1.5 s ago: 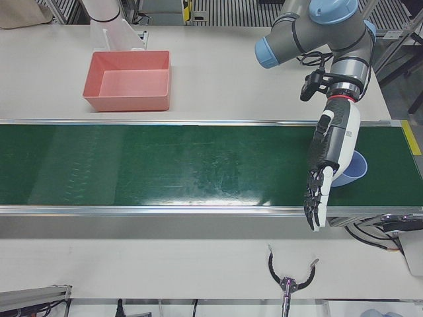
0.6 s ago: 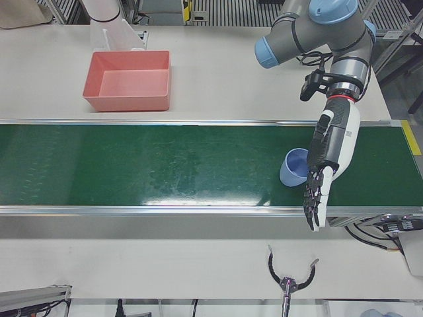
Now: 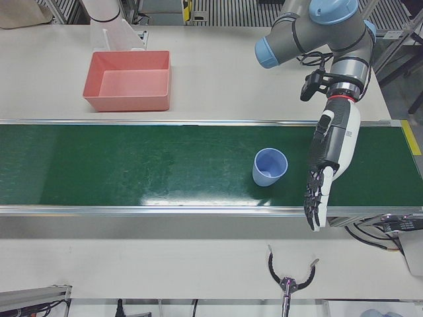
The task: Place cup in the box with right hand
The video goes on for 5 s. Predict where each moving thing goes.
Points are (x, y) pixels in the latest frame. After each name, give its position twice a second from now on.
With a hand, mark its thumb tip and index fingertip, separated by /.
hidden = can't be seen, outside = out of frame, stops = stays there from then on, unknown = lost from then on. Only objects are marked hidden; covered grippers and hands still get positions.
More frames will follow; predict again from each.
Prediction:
blue plastic cup: (270, 167) (242, 167) (215, 167) (188, 166) (161, 166) (134, 166) (111, 166) (84, 166) (57, 166) (35, 166) (18, 166)

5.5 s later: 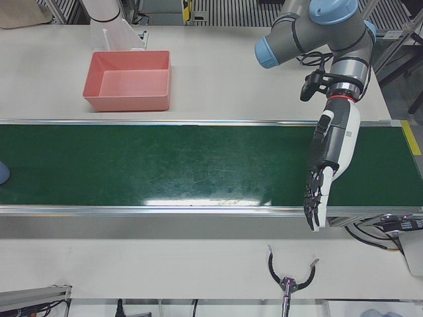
blue plastic cup: (0, 166) hidden hidden hidden hidden hidden hidden hidden hidden hidden (52, 46)

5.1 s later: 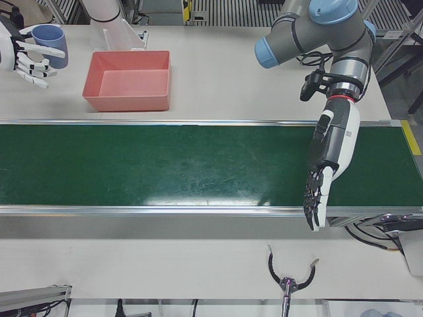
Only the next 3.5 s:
blue plastic cup: (52, 46) (77, 45) (106, 52) (138, 63) (153, 72) (151, 77) stops
left robot hand: (58, 26)/(65, 55) (80, 25)/(91, 60) (76, 22)/(89, 62) (55, 19)/(68, 60) (44, 17)/(57, 59) outside outside outside

